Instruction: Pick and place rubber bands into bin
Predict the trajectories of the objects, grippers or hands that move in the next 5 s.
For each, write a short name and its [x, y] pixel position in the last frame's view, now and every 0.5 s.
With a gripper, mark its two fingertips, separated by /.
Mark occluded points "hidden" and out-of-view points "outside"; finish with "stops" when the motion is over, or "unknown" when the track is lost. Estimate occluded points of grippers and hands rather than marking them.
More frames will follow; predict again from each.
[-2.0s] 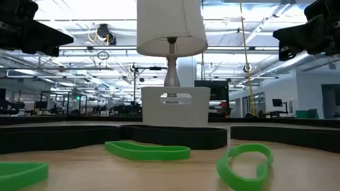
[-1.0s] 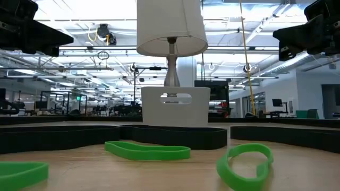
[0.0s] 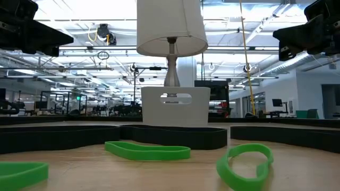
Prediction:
robot's left gripper: [72, 40]/[70, 40] [72, 40]/[70, 40] [72, 40]/[70, 40] [72, 40]/[70, 40] [72, 40]/[70, 40] [72, 40]/[70, 39] [72, 29]/[70, 26] [79, 45]/[79, 45] [119, 36]/[119, 35] [154, 38]/[154, 38] [148, 76]/[147, 76]
robot's right gripper: [276, 34]/[276, 34] [276, 34]/[276, 34] [276, 34]/[276, 34] [276, 34]/[276, 34] [276, 34]/[276, 34] [276, 33]/[276, 33] [276, 33]/[276, 33] [276, 33]/[276, 33] [276, 33]/[276, 33] [276, 29]/[276, 29] [273, 26]/[273, 26]

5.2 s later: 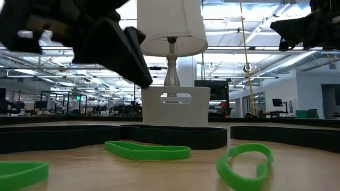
black rubber band: [173, 137] [173, 137] [173, 137] [173, 137] [172, 134] [158, 74] [139, 14] [119, 18] [139, 45] [175, 65] [187, 95]
white plastic bin: [176, 108] [176, 108] [176, 108] [183, 109] stops
robot's left gripper: [152, 90]/[149, 91] [168, 102]/[158, 107] [168, 110]/[158, 115] [164, 139]/[154, 147] [156, 134]/[156, 135] [167, 25]/[167, 25] outside [127, 4]/[127, 4] [150, 20]/[150, 20] [182, 43]/[182, 43] [185, 86]/[185, 86]

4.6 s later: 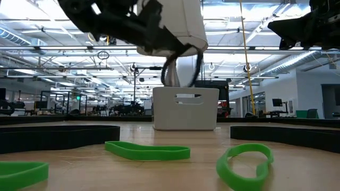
black rubber band: [182, 69] [189, 102] [189, 110] [189, 110] hidden hidden hidden hidden hidden hidden hidden
robot's left gripper: [185, 51]/[185, 51] [184, 91]/[184, 91] [179, 99]/[179, 99] [179, 100]/[179, 100] [180, 87]/[182, 88] [145, 24]/[145, 24] [113, 21]/[113, 21] [97, 48]/[97, 48] [95, 51]/[95, 51] [94, 56]/[94, 56] [94, 56]/[92, 54]
robot's right gripper: [271, 26]/[271, 26] [271, 26]/[271, 26] [271, 26]/[271, 26] [271, 26]/[271, 26] [271, 26]/[271, 26] [271, 27]/[271, 27] [271, 27]/[271, 27] [267, 32]/[267, 32] [246, 37]/[245, 38] [206, 50]/[203, 52] [209, 73]/[204, 71]

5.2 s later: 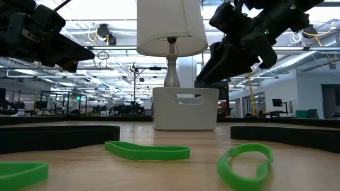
white plastic bin: [185, 109] [185, 109] [187, 108] [183, 102] [184, 100] [191, 107] stops
robot's right gripper: [210, 75]/[205, 73] [208, 86]/[204, 83] [207, 89]/[204, 88] [201, 78]/[200, 78] [202, 76]/[202, 76] [206, 82]/[206, 83] [207, 79]/[205, 81] [196, 52]/[192, 58] [245, 17]/[242, 20] [277, 34]/[277, 34] [291, 81]/[285, 85]

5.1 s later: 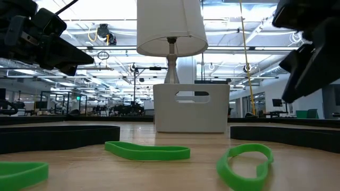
black rubber band: [289, 138] [289, 138] [288, 138] [274, 94] [259, 50] [251, 37] [247, 47] [209, 45] [191, 79] [190, 91] [188, 103]
robot's right gripper: [290, 83]/[282, 88] [299, 123]/[283, 122] [290, 130]/[288, 129] [255, 62]/[255, 62] outside [245, 33]/[245, 33] [234, 20]/[234, 20] [201, 22]/[201, 22] [189, 52]/[189, 52] [190, 79]/[190, 79] [192, 97]/[192, 97]

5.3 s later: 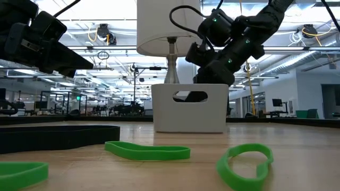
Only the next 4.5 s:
robot's left gripper: [93, 66]/[91, 65] [93, 66]/[91, 65] [92, 68]/[90, 67] [92, 68]/[90, 67] [92, 68]/[90, 67] [92, 67]/[90, 66] [99, 43]/[98, 43] [110, 65]/[109, 65] [96, 100]/[90, 101] [88, 129]/[76, 137]
robot's right gripper: [190, 96]/[190, 96] [189, 92]/[188, 92] [198, 16]/[197, 16] [216, 14]/[216, 14] [250, 22]/[250, 22] [260, 34]/[260, 34] stops

